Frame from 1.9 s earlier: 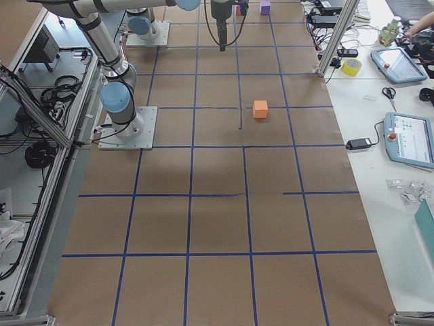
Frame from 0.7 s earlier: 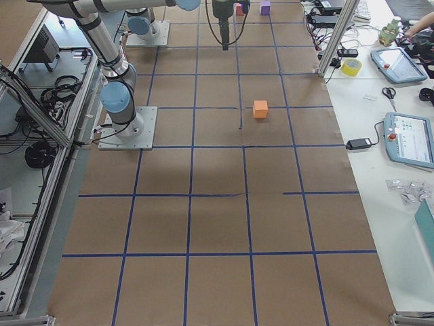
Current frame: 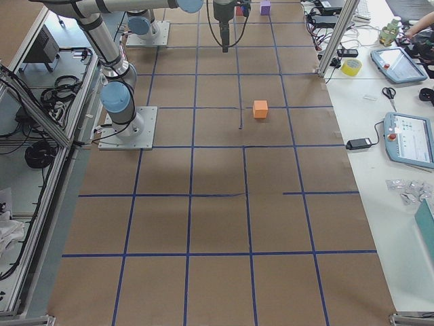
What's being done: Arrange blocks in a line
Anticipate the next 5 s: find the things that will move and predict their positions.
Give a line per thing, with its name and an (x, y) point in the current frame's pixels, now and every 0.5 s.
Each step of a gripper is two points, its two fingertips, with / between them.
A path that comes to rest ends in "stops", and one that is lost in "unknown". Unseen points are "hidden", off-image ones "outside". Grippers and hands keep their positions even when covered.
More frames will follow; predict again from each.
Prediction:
orange block: (260, 109) (260, 109) (260, 109) (260, 109) (260, 109) (260, 109) (260, 109) (260, 109) (262, 95) (265, 80) (266, 68)
robot's right gripper: (224, 40)/(225, 53) (229, 49)/(230, 62) (244, 66)/(245, 80) (255, 83)/(256, 96) (260, 91)/(262, 104) (262, 98)/(263, 111) (262, 102)/(263, 115) (264, 106)/(265, 116) (271, 96)/(271, 104) (272, 75)/(272, 83) (270, 65)/(270, 72)

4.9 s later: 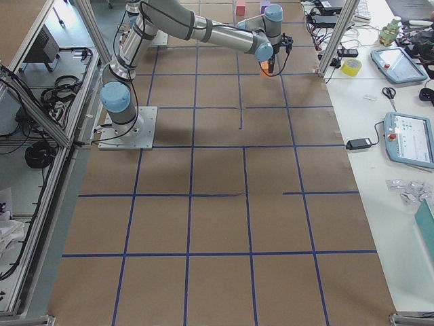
robot's left gripper: outside outside outside outside outside outside outside/(242, 2) (254, 17)/(255, 25) (263, 46)/(265, 55) (264, 59)/(266, 68) (263, 59)/(265, 69)
robot's right gripper: (271, 67)/(271, 74) (267, 62)/(268, 68) (265, 64)/(267, 70) (263, 63)/(265, 69) (263, 63)/(265, 69) (264, 51)/(267, 62) (264, 38)/(267, 50) (264, 41)/(268, 54) (254, 52)/(259, 65) (247, 54)/(252, 65) (234, 45)/(238, 58)

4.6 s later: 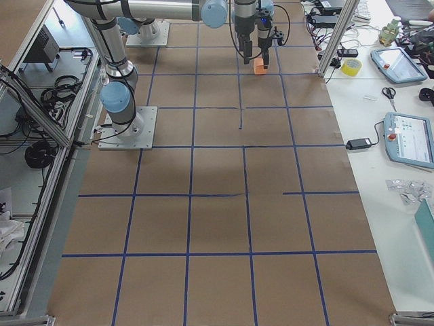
orange block: (260, 66) (261, 63) (262, 60) (264, 41) (267, 14) hidden hidden hidden hidden (253, 7) (253, 7)
robot's left gripper: (264, 59)/(266, 69) (263, 60)/(264, 69) (261, 63)/(262, 69) (266, 39)/(269, 43) (265, 10)/(268, 14) outside outside/(257, 2) (256, 3)/(256, 6) (254, 7)/(255, 11) stops
robot's right gripper: (243, 52)/(247, 64) (233, 44)/(237, 57) (232, 44)/(236, 57) stops

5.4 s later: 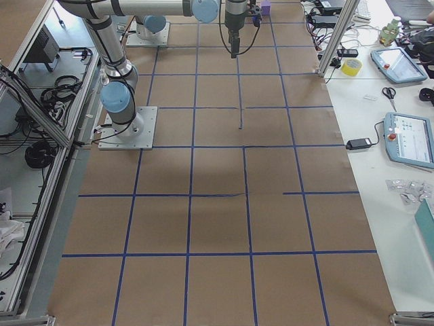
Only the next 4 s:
robot's left gripper: (252, 9)/(253, 12) (252, 8)/(253, 12) (253, 9)/(254, 13) (253, 9)/(253, 13) (254, 2)/(255, 9) outside outside outside outside

